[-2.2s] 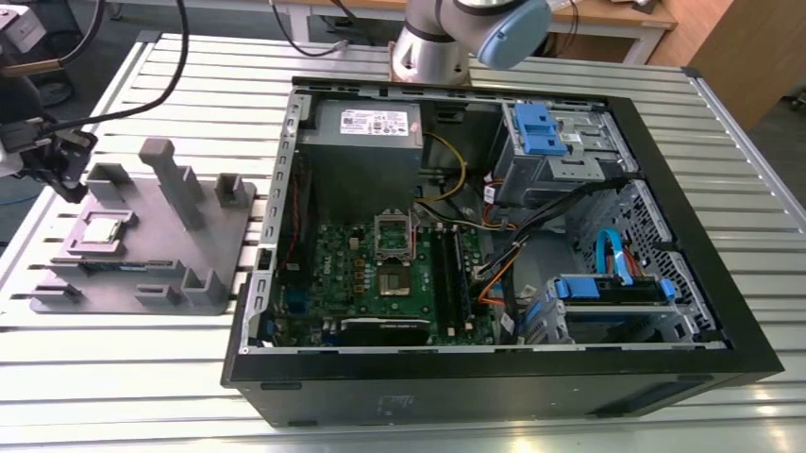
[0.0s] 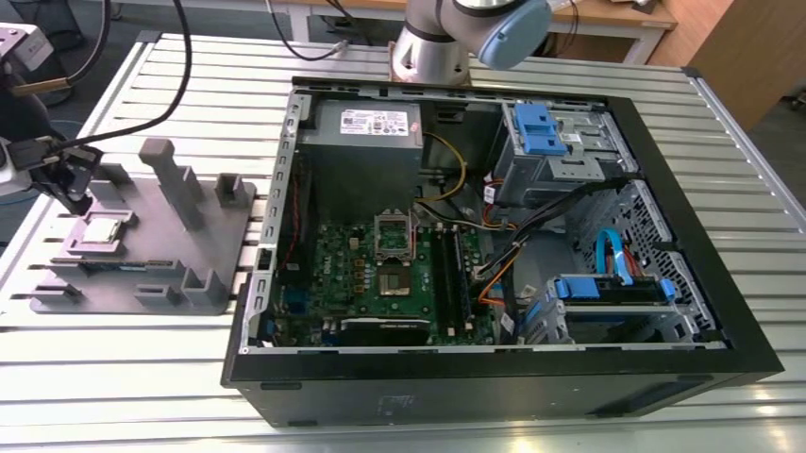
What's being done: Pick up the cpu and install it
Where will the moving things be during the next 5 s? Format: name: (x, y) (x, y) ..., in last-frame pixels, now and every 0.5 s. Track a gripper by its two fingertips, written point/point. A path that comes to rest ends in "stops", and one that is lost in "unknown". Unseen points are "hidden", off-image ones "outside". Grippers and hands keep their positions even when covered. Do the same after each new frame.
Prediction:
gripper: (88, 223)/(88, 223) (85, 223)/(85, 223) (84, 224)/(83, 224) (84, 224)/(84, 224) (84, 224)/(84, 224) (86, 226)/(86, 226) (89, 229)/(89, 229) (91, 231)/(91, 231) (94, 234)/(93, 234) stops

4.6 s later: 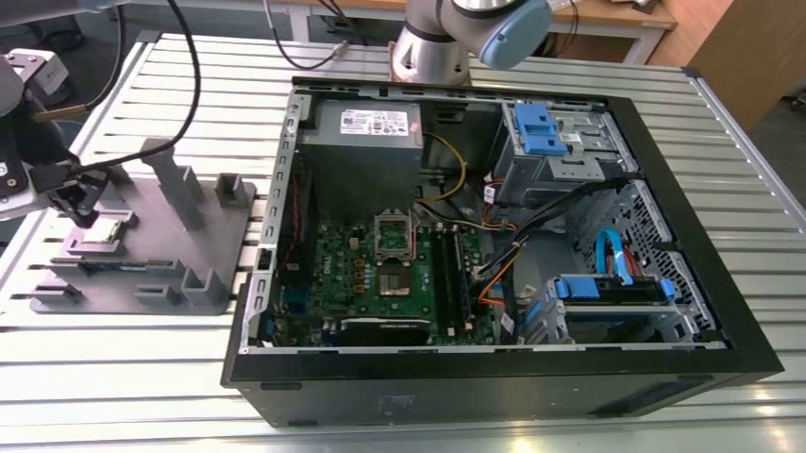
gripper: (96, 236)/(95, 236) (98, 238)/(98, 238) (99, 239)/(98, 239) (99, 239)/(98, 239) (103, 239)/(95, 239) (110, 240)/(87, 238) (115, 239)/(80, 237) (117, 241)/(81, 239) stops

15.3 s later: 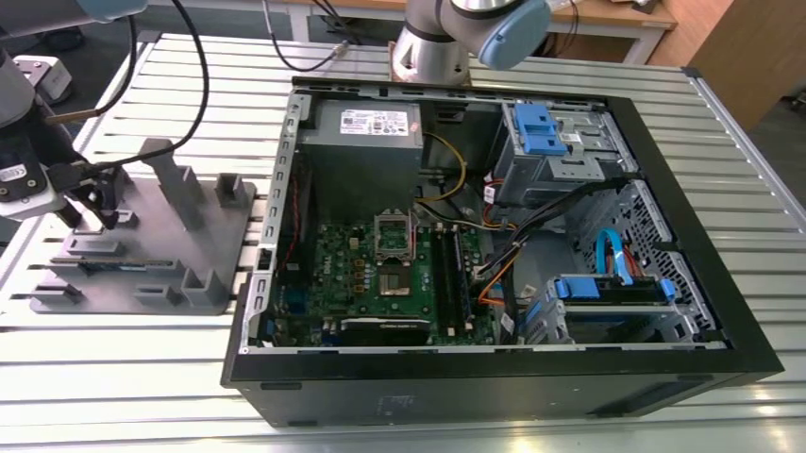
silver CPU chip: (92, 221) (92, 221) (90, 219) (84, 213) (78, 205) (71, 197) (67, 192) (64, 190) (62, 188) stops
gripper: (116, 236)/(85, 236) (116, 236)/(85, 236) (115, 234)/(83, 234) (109, 228)/(77, 228) (103, 220)/(70, 220) (96, 212)/(62, 212) (91, 205)/(56, 205) (89, 204)/(54, 203) stops

